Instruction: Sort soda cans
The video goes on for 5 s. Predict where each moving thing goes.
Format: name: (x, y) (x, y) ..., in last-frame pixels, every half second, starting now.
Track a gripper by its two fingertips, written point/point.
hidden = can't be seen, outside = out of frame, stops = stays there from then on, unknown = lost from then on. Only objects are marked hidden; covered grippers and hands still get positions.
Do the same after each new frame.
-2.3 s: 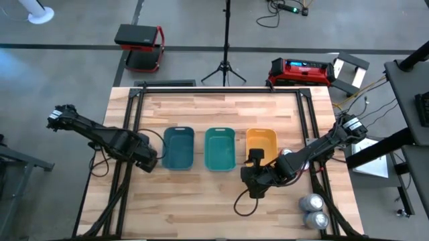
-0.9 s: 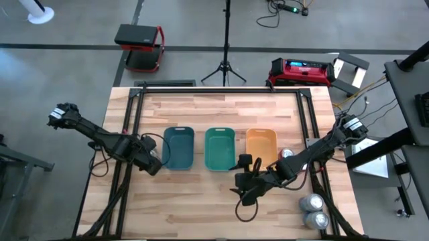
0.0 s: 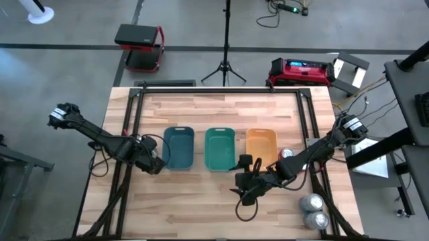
silver soda can: (153, 157) (154, 152) (155, 146) (168, 145) (180, 143) (182, 141) (181, 140) stops
left gripper: (158, 151)/(151, 165) (158, 145)/(152, 159) (158, 139)/(153, 153) (170, 138)/(166, 152) (182, 135)/(180, 150) (184, 135)/(182, 149) (184, 133)/(182, 148) (183, 133)/(182, 148) (182, 132)/(181, 147) (180, 132)/(178, 147) (174, 130)/(169, 148)
right gripper: (229, 169)/(229, 189) (227, 168)/(227, 188) (225, 167)/(224, 187) (217, 160)/(213, 179) (208, 157)/(204, 176) (206, 148)/(202, 166) (207, 143)/(202, 160) (208, 143)/(202, 160) stops

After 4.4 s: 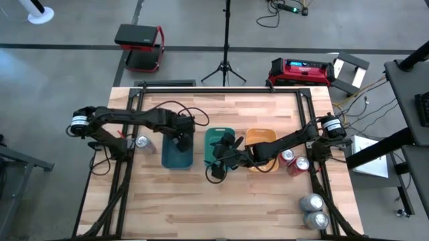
silver soda can: (145, 145) (145, 145) (145, 145) (145, 145) (145, 145) (146, 146) (146, 146) (152, 144) (164, 144) (171, 150) (174, 153)
left gripper: (182, 132)/(180, 147) (175, 130)/(171, 148) (167, 129)/(161, 149) (155, 133)/(149, 152) (151, 135)/(147, 153) (151, 137)/(147, 153) (150, 138)/(147, 153) (154, 137)/(151, 151) (165, 138)/(160, 152) (173, 144)/(168, 158) (179, 147)/(173, 161)

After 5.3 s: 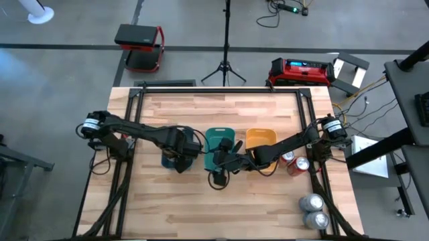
left gripper: (182, 148)/(176, 162) (183, 147)/(178, 161) (182, 145)/(177, 162) (187, 142)/(180, 161) (176, 141)/(163, 166) (200, 144)/(200, 170) (219, 155)/(220, 175) (221, 160)/(223, 179) (222, 162)/(224, 181) stops
right gripper: (208, 151)/(204, 168) (209, 152)/(204, 170) (209, 152)/(204, 170) (209, 152)/(204, 170) (227, 146)/(223, 165) (262, 143)/(260, 163) (278, 146)/(281, 165) (282, 150)/(286, 167) stops

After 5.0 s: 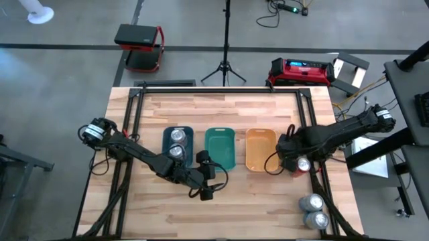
red soda can: (285, 157) (273, 132) hidden (220, 137) stops
left gripper: (223, 165)/(225, 183) (221, 163)/(223, 181) (209, 157)/(212, 176) (203, 163)/(205, 180) (202, 163)/(204, 179) (202, 162)/(204, 179) (202, 162)/(204, 178) (202, 161)/(204, 178) (203, 161)/(205, 178) stops
right gripper: (283, 150)/(287, 164) (272, 125)/(275, 139) (236, 128)/(238, 142) (219, 130)/(221, 144) (220, 131)/(221, 146) (224, 133)/(226, 149) (246, 140)/(250, 157) (268, 146)/(273, 166) (283, 152)/(290, 171) (288, 156)/(295, 172) (293, 159)/(300, 174)

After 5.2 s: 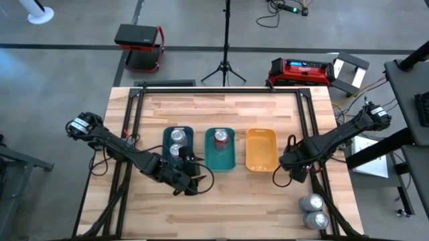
red soda can: (300, 167) (286, 161) (249, 157) (228, 154) (225, 154) stops
left gripper: (205, 159)/(207, 175) (205, 159)/(208, 175) (205, 159)/(208, 175) (201, 159)/(204, 174) (194, 159)/(195, 172) (193, 160)/(195, 173) (194, 160)/(195, 173) (194, 161)/(196, 173) (194, 160)/(196, 173) (195, 160)/(197, 173) (197, 159)/(200, 173)
right gripper: (295, 161)/(302, 174) (285, 154)/(290, 168) (249, 150)/(253, 165) (227, 147)/(231, 162) (222, 147)/(225, 161) (222, 147)/(224, 161) (221, 147)/(224, 162) (221, 146)/(224, 163) (221, 144)/(224, 162) (230, 147)/(234, 166) (256, 162)/(262, 180)

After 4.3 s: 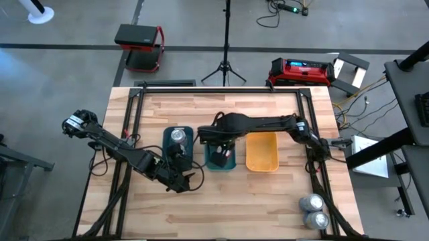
silver and blue soda can: (311, 203) (311, 203) (311, 203) (311, 203) hidden hidden hidden hidden (279, 163) hidden (264, 139)
left gripper: (194, 160)/(196, 173) (196, 159)/(199, 173) (198, 158)/(202, 173) (204, 160)/(207, 175) (210, 161)/(212, 176) stops
right gripper: (220, 141)/(223, 160) (245, 156)/(251, 174) (271, 170)/(279, 189) (294, 189)/(311, 199) (301, 198)/(320, 205) (302, 198)/(319, 206) (302, 198)/(318, 206) (293, 182)/(305, 193) (276, 156)/(284, 170) (267, 133)/(271, 147) (262, 132)/(265, 146)

